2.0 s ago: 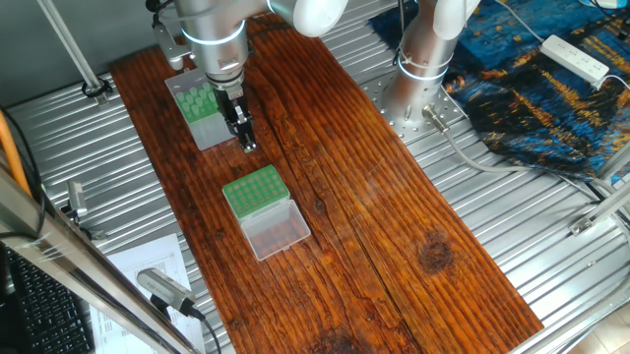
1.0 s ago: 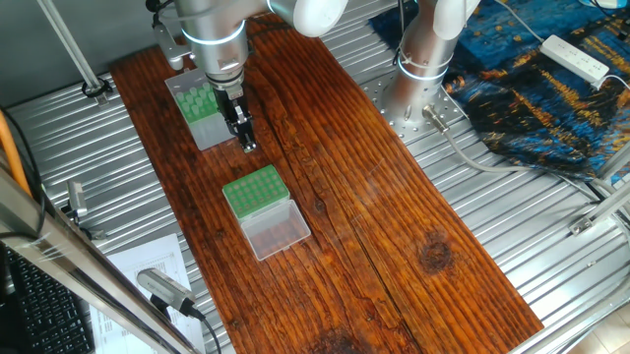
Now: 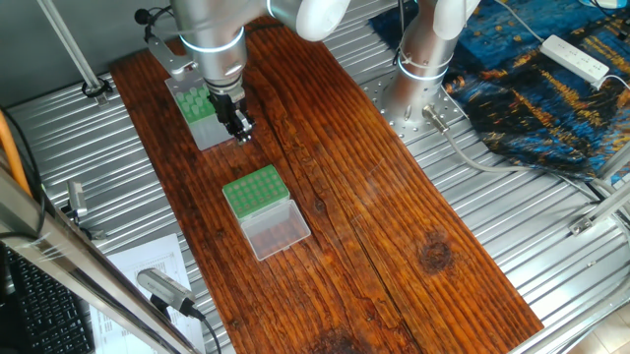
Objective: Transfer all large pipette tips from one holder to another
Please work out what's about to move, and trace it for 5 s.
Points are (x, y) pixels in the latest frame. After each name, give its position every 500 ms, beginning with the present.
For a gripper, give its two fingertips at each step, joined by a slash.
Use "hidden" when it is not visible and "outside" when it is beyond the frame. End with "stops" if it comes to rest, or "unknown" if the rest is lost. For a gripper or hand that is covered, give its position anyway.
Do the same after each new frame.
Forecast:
gripper: (241, 143)/(232, 133) (237, 138)/(237, 137) (236, 138)/(236, 138) (237, 138)/(237, 138) (237, 137)/(237, 137) (237, 138)/(237, 138) (236, 138)/(236, 138) (224, 127)/(224, 127) (205, 113)/(205, 113) (199, 110)/(199, 110) (199, 110)/(199, 110)

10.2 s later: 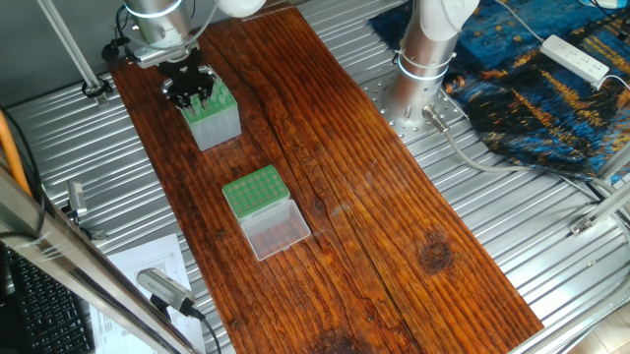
large clear pipette tip: (204, 121) (204, 121) (204, 121) (201, 121) (199, 118) (199, 117) (199, 116) (199, 114) (198, 112) (196, 110) (194, 108)
gripper: (201, 109)/(194, 113) (200, 108)/(196, 110) (198, 107)/(195, 109) (193, 105)/(190, 106) (192, 103)/(188, 105) (192, 102)/(189, 104) (192, 101)/(189, 102) (193, 100)/(189, 101) (192, 98)/(188, 99) stops

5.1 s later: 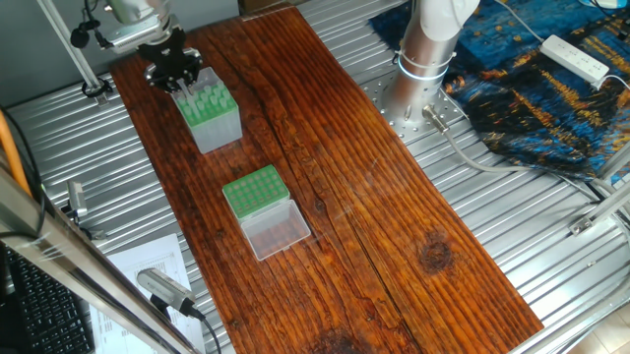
large clear pipette tip: (194, 107) (194, 106) (195, 104) (194, 103) (191, 99) (188, 96) (187, 94) (186, 94) (188, 105) (189, 117) (194, 126)
gripper: (188, 94)/(184, 96) (189, 92)/(185, 93) (190, 90)/(186, 92) (188, 88)/(184, 90) (183, 84)/(180, 86) (180, 81)/(177, 83) (176, 79)/(173, 81) (177, 81)/(174, 83) (173, 88)/(169, 89) (177, 102)/(173, 104) (185, 113)/(180, 114)

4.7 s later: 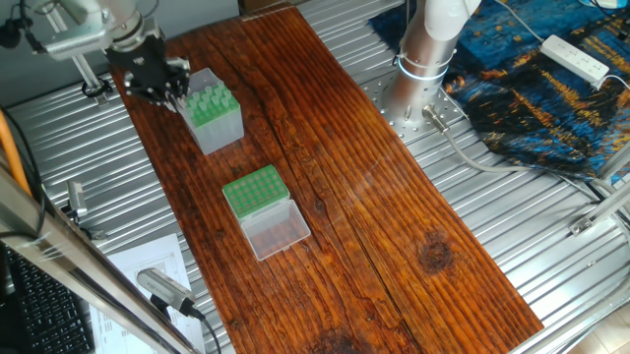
large clear pipette tip: (190, 121) (196, 130) (206, 139) (212, 148) (215, 155) stops
gripper: (182, 108)/(177, 110) (187, 115)/(183, 116) (197, 121)/(193, 122) (204, 131)/(200, 132) (208, 137)/(204, 138) stops

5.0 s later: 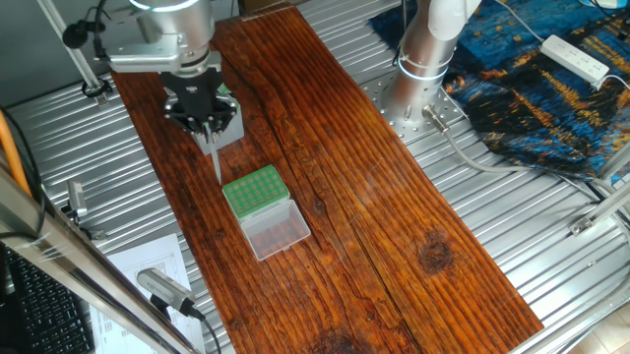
large clear pipette tip: (214, 159) (219, 165) (225, 172) (231, 179) (232, 181) (233, 183) (233, 185) stops
gripper: (211, 140)/(207, 140) (220, 151)/(215, 151) (226, 156)/(222, 156) (228, 159)/(224, 159) (229, 159)/(224, 159) (230, 165)/(225, 165) (231, 165)/(227, 165) stops

